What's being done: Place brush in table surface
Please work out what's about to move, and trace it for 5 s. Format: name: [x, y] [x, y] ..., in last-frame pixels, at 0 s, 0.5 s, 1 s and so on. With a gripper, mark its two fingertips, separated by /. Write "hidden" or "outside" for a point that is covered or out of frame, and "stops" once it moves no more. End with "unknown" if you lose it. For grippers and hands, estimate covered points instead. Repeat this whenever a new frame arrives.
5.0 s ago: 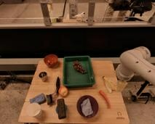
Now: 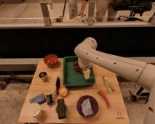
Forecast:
robot's right gripper: [87, 77]/[80, 63] [84, 74]/[77, 61] [83, 73]/[76, 60] [86, 71]/[79, 59] [86, 69]/[79, 57] [85, 69]/[77, 58] [79, 71]/[69, 62] [73, 73]/[60, 67] [71, 76]/[56, 71] [67, 78]/[51, 76] [63, 82]/[47, 80]

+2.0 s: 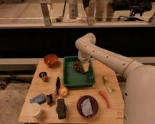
robot's right gripper: [86, 69]/[79, 57] [85, 69]/[77, 58] [79, 71]/[69, 62] [73, 73]/[60, 67] [71, 76]/[56, 71] [67, 78]/[51, 76] [63, 82]/[47, 80] [61, 83]/[45, 82] [61, 83]/[44, 83] [61, 83]/[45, 83] [61, 83]/[45, 84]

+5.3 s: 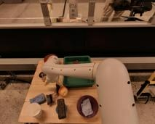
black-handled dish brush: [54, 92] [54, 92] [53, 92] [53, 92] [52, 92] [52, 92] [51, 92] [50, 92] [50, 92] stops
blue sponge: [38, 99] [38, 99] [37, 99] [37, 99] [36, 99] [35, 99] [35, 99] [34, 99] stops
robot's right gripper: [61, 84]/[45, 84] [62, 84]/[46, 84] [62, 85]/[47, 85] [58, 86]/[52, 86] [56, 85]/[55, 85] [56, 85]/[55, 85] [56, 84]/[54, 84] [56, 83]/[52, 83] [56, 83]/[50, 84] stops

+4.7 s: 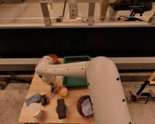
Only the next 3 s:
black-handled dish brush: [49, 92] [48, 92] [49, 93] [49, 92] [48, 89] [48, 87] [48, 85]
robot's right gripper: [55, 84]/[49, 84] [55, 83]/[49, 84] [53, 84]/[52, 84] [53, 83]/[52, 83] [51, 81]/[50, 81] [51, 79]/[50, 79] [50, 77]/[49, 78]

